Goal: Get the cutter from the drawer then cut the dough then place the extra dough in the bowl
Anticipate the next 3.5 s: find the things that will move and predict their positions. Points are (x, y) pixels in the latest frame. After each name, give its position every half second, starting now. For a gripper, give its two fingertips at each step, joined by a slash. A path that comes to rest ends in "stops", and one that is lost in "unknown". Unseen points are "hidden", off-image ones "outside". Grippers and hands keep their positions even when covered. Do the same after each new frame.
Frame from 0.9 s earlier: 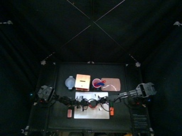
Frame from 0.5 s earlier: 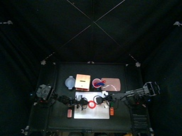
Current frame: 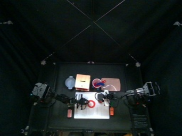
red dough ring: (91, 104) (91, 104) (91, 104) (91, 104) (91, 103) (91, 97) (81, 82) (73, 81)
left gripper: (89, 103)/(89, 101) (90, 103)/(91, 98) (90, 103)/(90, 99) (89, 104)/(89, 101) (89, 101)/(89, 100) (88, 95)/(88, 94) (79, 81)/(78, 80) (73, 79)/(72, 78)

